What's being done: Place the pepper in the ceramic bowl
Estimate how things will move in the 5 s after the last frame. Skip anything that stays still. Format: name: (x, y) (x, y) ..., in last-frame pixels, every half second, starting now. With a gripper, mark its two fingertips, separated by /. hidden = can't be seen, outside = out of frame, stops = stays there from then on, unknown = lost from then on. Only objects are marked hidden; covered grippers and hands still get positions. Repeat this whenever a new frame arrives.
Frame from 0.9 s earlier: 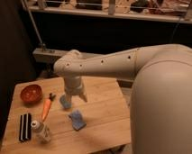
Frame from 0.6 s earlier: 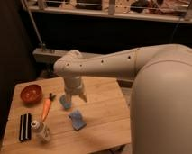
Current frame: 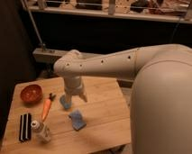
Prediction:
robot's right gripper: (67, 101)/(86, 99) (67, 101)/(86, 99) (67, 101)/(86, 99) (67, 101)/(86, 99) (67, 101)/(86, 99) (61, 103)/(80, 99) (46, 104)/(64, 98) (36, 103)/(55, 97) (33, 108)/(51, 101) (36, 108)/(53, 102) (41, 108)/(52, 104)

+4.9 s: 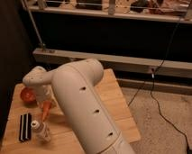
orange carrot-shaped pepper: (47, 107) (48, 107) (49, 99) (42, 96) (35, 94) (28, 91) hidden hidden hidden (31, 91) (30, 91)
robot's right gripper: (40, 107)/(53, 103) (45, 106)/(47, 106) (47, 96)/(48, 95) (40, 90)/(41, 90) (33, 87)/(35, 86) (23, 88)/(25, 87) (23, 84)/(25, 84) (20, 90)/(31, 85) (16, 93)/(36, 83) (17, 92)/(37, 83) (24, 83)/(45, 77)

